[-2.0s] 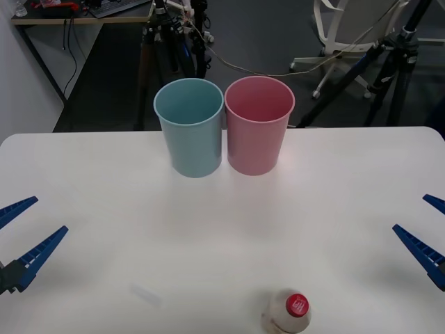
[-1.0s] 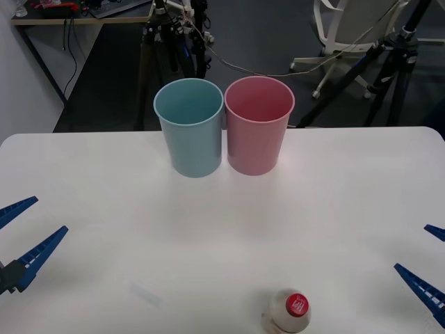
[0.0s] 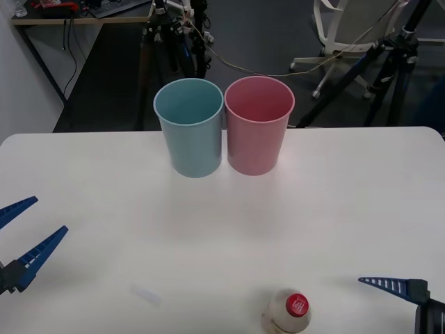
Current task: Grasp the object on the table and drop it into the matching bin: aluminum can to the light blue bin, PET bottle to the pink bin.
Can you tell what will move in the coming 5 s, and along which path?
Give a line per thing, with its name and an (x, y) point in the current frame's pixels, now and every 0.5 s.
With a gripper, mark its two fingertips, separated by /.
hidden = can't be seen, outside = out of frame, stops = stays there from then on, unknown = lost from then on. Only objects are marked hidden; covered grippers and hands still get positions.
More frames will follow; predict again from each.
PET bottle with red cap: (286, 313) (286, 313) (286, 313) (286, 313) (288, 312) (290, 311) (307, 305) (346, 266) (386, 215) (409, 176) (418, 118)
robot's right gripper: outside/(364, 283) outside/(332, 288) outside/(300, 289) outside/(273, 286) outside/(270, 289) (269, 317)/(271, 303) (289, 311)/(290, 298) (329, 272)/(333, 261) (368, 211)/(375, 204) (391, 177)/(401, 171) (402, 121)/(412, 116)

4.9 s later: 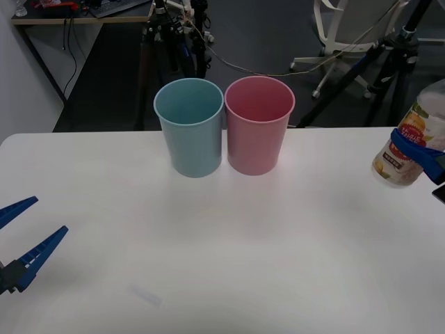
PET bottle with red cap: (420, 127) (399, 65) (347, 34) (310, 25) (286, 33) (267, 46) (262, 71) (257, 95) (258, 121) (259, 128) (259, 128)
robot's right gripper: (402, 128)/(412, 123) (385, 65)/(395, 61) (322, 28)/(332, 24) (294, 23)/(303, 20) (273, 30)/(283, 27) (254, 39)/(263, 36) (251, 43)/(260, 40) (237, 46)/(269, 37) (233, 45)/(272, 33) (236, 41)/(275, 29) (258, 38)/(298, 27)

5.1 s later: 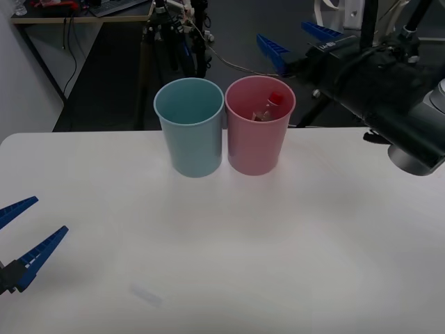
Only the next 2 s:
robot's right gripper: (266, 42)/(306, 31) (295, 72)/(333, 59) (332, 118)/(367, 101) (360, 159)/(394, 143) (370, 203)/(405, 186)

